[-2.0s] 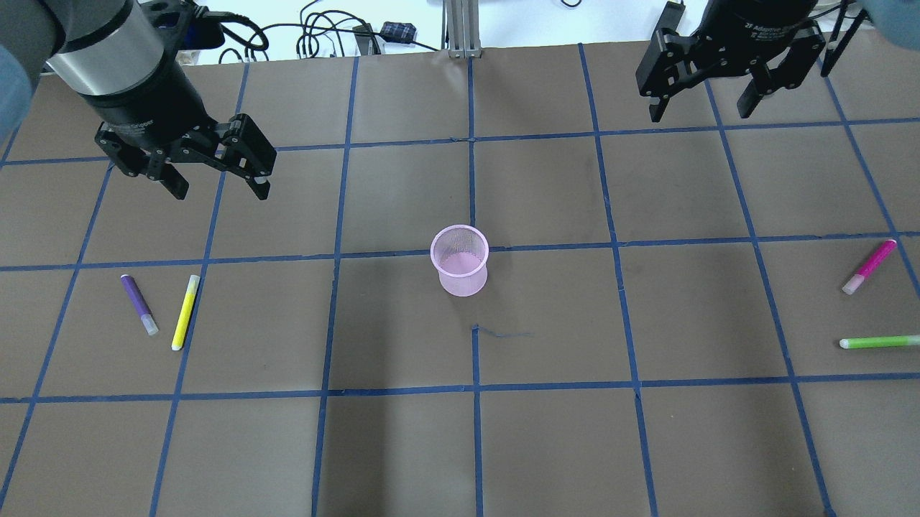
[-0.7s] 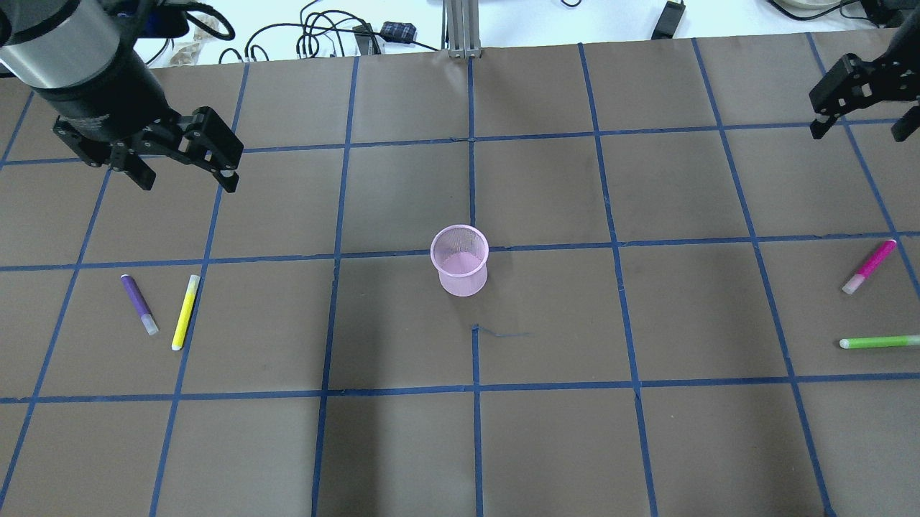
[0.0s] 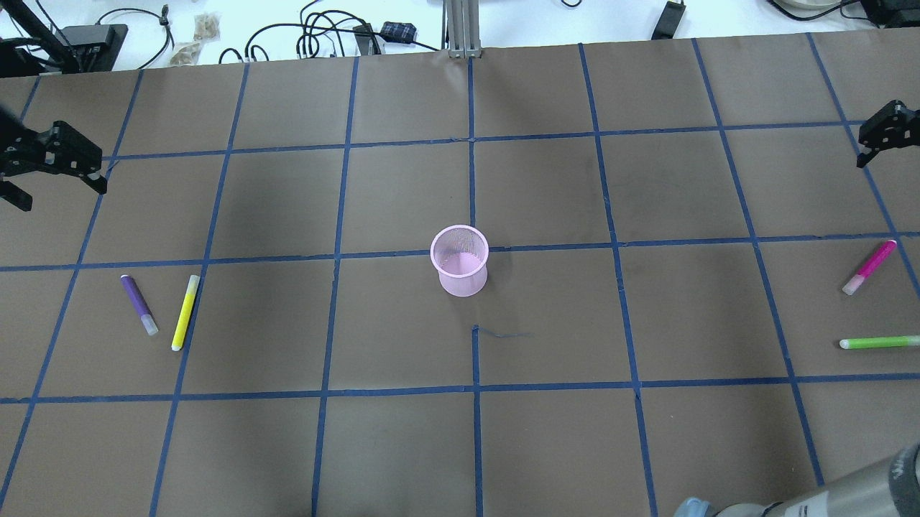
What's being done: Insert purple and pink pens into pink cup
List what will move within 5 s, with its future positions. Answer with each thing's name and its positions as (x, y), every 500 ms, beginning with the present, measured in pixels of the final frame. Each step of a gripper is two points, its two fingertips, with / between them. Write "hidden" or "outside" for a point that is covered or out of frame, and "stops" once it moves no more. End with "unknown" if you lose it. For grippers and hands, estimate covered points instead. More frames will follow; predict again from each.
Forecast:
purple pen: (139, 304) (139, 304) (139, 304) (139, 304) (139, 305) (137, 305) (129, 296) (109, 266) (141, 217) (167, 202) (192, 191)
pink pen: (870, 267) (870, 267) (870, 267) (869, 267) (865, 264) (864, 248) (832, 221) (736, 170) (581, 171) (512, 193) (457, 218)
robot's left gripper: (35, 205)/(104, 189) (28, 249)/(86, 227) (67, 272)/(118, 247) (95, 288)/(138, 264) (110, 292)/(143, 273) (120, 292)/(141, 280) (120, 282)/(128, 278) (97, 243)/(107, 239) (125, 193)/(135, 189) (171, 168)/(181, 165) (178, 164)/(189, 161)
robot's right gripper: (861, 162)/outside (873, 202)/outside (866, 223)/outside (869, 240)/(893, 248) (869, 243)/(888, 249) (874, 243)/(884, 246) (851, 185)/(863, 189) (732, 127)/(744, 130) (582, 121)/(594, 122) (471, 159)/(483, 161) (443, 180)/(454, 183)

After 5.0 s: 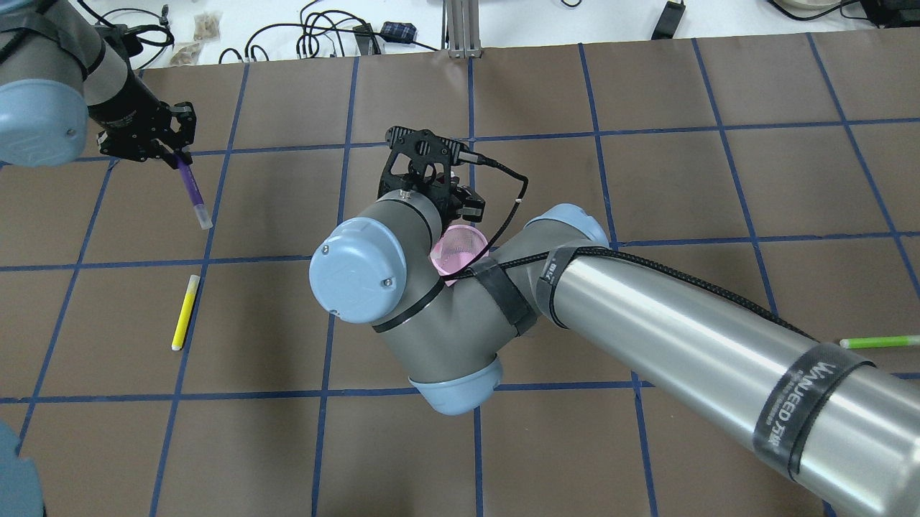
purple pen: (193, 191) (202, 188) (211, 185) (224, 181) (269, 173) (354, 174) (421, 200) hidden hidden hidden hidden
pink pen: (456, 218) (457, 215) (465, 222) (454, 254) (454, 254) (454, 254) (454, 254) hidden hidden hidden hidden
robot's left gripper: (179, 164)/(189, 161) (188, 159)/(198, 155) (198, 157)/(208, 153) (210, 153)/(220, 149) (250, 146)/(260, 142) (338, 151)/(347, 145) (393, 183)/(400, 176) (405, 208)/(412, 200) (407, 220)/(414, 213) (413, 231)/(426, 218) (399, 235)/(441, 196)
robot's right gripper: (443, 180)/(454, 183) (455, 179)/(466, 181) (466, 183)/(477, 186) (461, 185)/(485, 194) (460, 140)/(516, 163) (543, 118)/(609, 131) (622, 110)/(699, 110) (663, 121)/(744, 114) (657, 132)/(740, 127) (656, 131)/(738, 128) (655, 122)/(737, 120)

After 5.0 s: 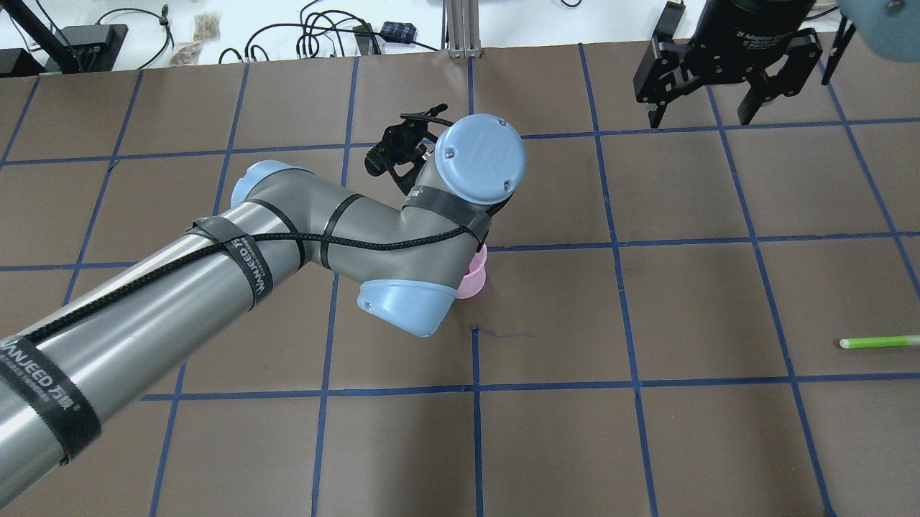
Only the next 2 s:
robot's left gripper: (399, 234)/(440, 196) (338, 193)/(393, 168) (239, 164)/(307, 151) (198, 178)/(270, 175) (188, 203)/(258, 202)

